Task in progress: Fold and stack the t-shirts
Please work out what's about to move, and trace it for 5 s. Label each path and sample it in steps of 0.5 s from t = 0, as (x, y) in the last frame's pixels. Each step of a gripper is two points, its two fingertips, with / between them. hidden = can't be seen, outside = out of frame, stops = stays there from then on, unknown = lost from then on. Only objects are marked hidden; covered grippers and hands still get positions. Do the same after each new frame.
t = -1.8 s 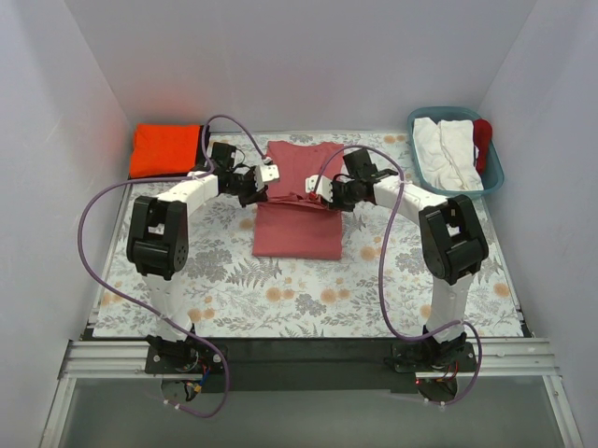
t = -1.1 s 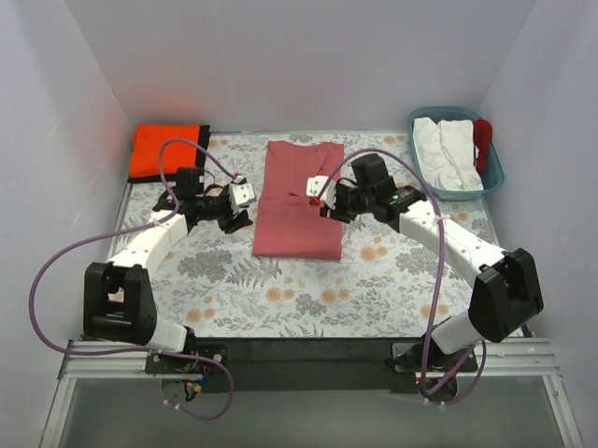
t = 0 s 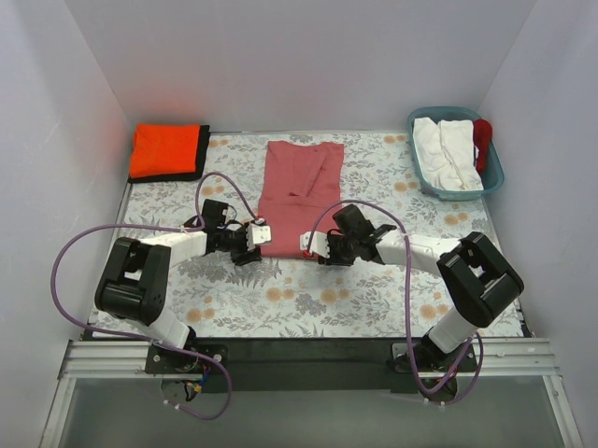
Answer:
dusty pink t-shirt: (301, 200) (303, 189) (300, 214) (297, 243) (294, 254) (291, 250) (289, 247) (289, 244) (288, 239) stops
robot's left gripper: (260, 257)/(265, 265) (266, 228)/(266, 228) (262, 234)/(262, 234) (260, 233)/(260, 233) (262, 229)/(262, 229) (257, 221)/(257, 221) (248, 228)/(248, 228) (250, 223)/(250, 223) (246, 209)/(252, 209) (246, 203)/(255, 192) (264, 262)/(269, 244)
robot's right gripper: (331, 260)/(331, 251) (334, 230)/(334, 230) (338, 234)/(338, 234) (338, 238)/(338, 238) (335, 226)/(335, 226) (330, 213)/(330, 213) (324, 209)/(324, 209) (320, 208)/(320, 208) (318, 209)/(322, 195) (313, 191)/(327, 171) (305, 265)/(314, 257)

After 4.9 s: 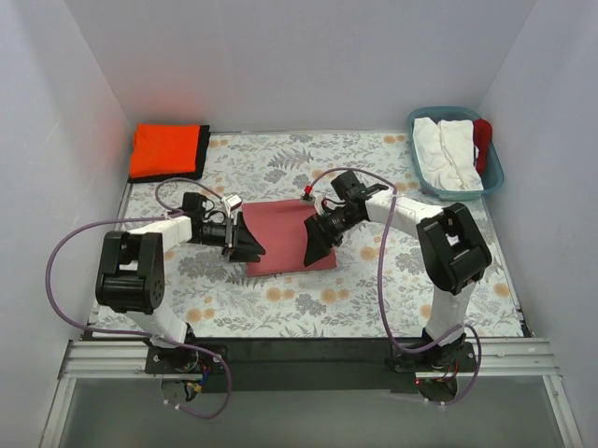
dusty pink t-shirt: (288, 237) (290, 221) (290, 221) (290, 221) (290, 221) (289, 220) (287, 215) (280, 221) stops
robot's left gripper: (264, 260)/(268, 242) (263, 243)/(268, 227) (221, 213)/(222, 191) (213, 225)/(213, 201) (214, 232)/(214, 207) (218, 238)/(216, 214) (233, 235)/(229, 209) (244, 224)/(239, 199) (226, 225)/(220, 199) (239, 218)/(232, 192) (248, 218)/(243, 193)
robot's right gripper: (304, 263)/(313, 254) (310, 243)/(322, 238) (273, 241)/(280, 219) (268, 262)/(270, 243) (260, 268)/(260, 251) (259, 258)/(259, 258) (247, 233)/(247, 233) (236, 226)/(236, 226) stops

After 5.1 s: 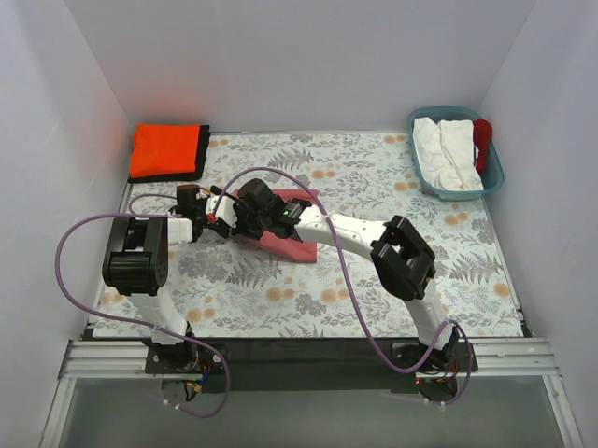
dusty pink t-shirt: (279, 222) (281, 223) (259, 197) (232, 167) (214, 145) (208, 134) (202, 122) (196, 123) (190, 126) (182, 124) (177, 128)
robot's left gripper: (248, 217)/(244, 196) (247, 207)/(245, 199) (244, 176)/(244, 176) (221, 137)/(221, 137) (203, 118)/(204, 118) (198, 105)/(198, 104) (194, 90)/(194, 90) (193, 95)/(193, 95) (180, 98)/(181, 98) (170, 94)/(170, 93) (161, 102)/(161, 101)
robot's right gripper: (237, 229)/(237, 229) (237, 230)/(237, 230) (245, 236)/(250, 216) (290, 221)/(304, 194) (299, 230)/(314, 204) (299, 231)/(313, 205) (298, 231)/(313, 205) (298, 231)/(312, 205) (297, 232)/(312, 207) stops

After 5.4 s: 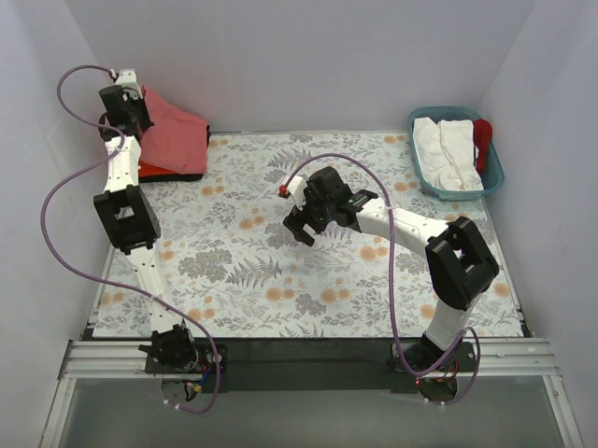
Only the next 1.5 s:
robot's left gripper: (153, 111)/(153, 110) (133, 115)/(151, 101) (159, 109)/(178, 91) (227, 194)/(246, 175)
robot's right gripper: (295, 237)/(310, 212) (295, 235)/(310, 210) (331, 201)/(352, 179) (374, 215)/(401, 200)

